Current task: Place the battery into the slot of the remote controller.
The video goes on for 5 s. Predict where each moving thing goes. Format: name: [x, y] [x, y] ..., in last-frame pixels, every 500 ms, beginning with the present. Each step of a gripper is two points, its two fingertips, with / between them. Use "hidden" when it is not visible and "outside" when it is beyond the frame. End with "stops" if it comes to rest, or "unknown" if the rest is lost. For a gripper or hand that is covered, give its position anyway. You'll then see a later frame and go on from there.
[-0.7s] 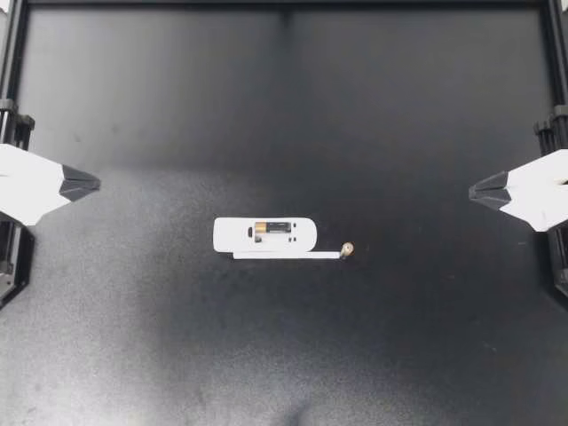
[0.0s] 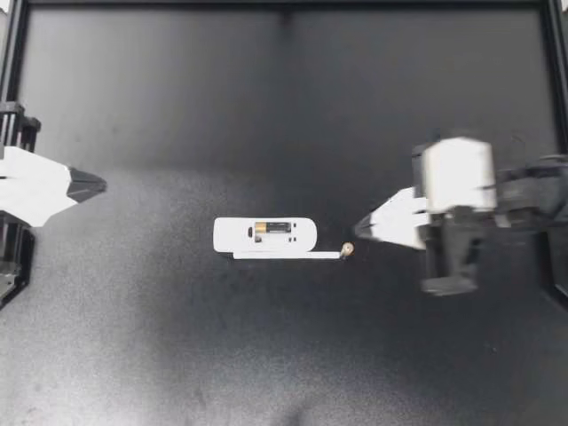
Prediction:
black and copper battery: [346, 251] [346, 251] [346, 251] [346, 251] [346, 251] [338, 246] [327, 239] [316, 233] [304, 232] [292, 231] [283, 230]
robot's left gripper: [92, 189]/[92, 189] [98, 192]/[98, 192] [100, 194]/[100, 194] [102, 197]/[102, 197] [103, 197]/[103, 197] [103, 197]/[103, 197] [118, 205]/[118, 205] [193, 220]/[193, 220] [215, 229]/[215, 230] stops
robot's right gripper: [368, 226]/[368, 226] [355, 234]/[355, 234] [354, 250]/[354, 222] [350, 262]/[351, 221] [349, 265]/[349, 225] [347, 254]/[347, 236] [344, 248]/[344, 236] [326, 235]/[326, 222] [313, 230]/[314, 217] [301, 230]/[302, 217] [294, 233]/[295, 221]

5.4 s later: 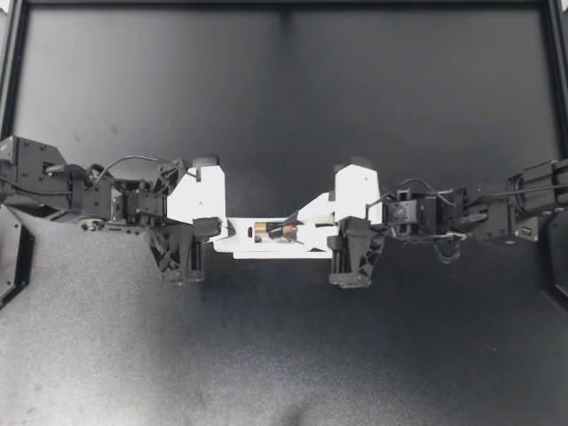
black and copper battery: [282, 231] [276, 237] stops
robot's left gripper: [218, 231]/[218, 231] [218, 231]/[218, 231] [218, 231]/[218, 231] [218, 231]/[218, 231] [217, 231]/[217, 231] [217, 231]/[217, 231] [217, 232]/[217, 232] [217, 232]/[217, 232] [220, 231]/[220, 231] [254, 235]/[254, 235] [272, 238]/[272, 238]
robot's right gripper: [291, 235]/[292, 223] [287, 240]/[288, 228] [286, 244]/[287, 228] [282, 244]/[288, 211] [305, 221]/[313, 219] [307, 229]/[309, 229] [300, 232]/[302, 231] [294, 234]/[296, 234] [304, 236]/[306, 235] [320, 225]/[322, 224] [324, 226]/[326, 224]

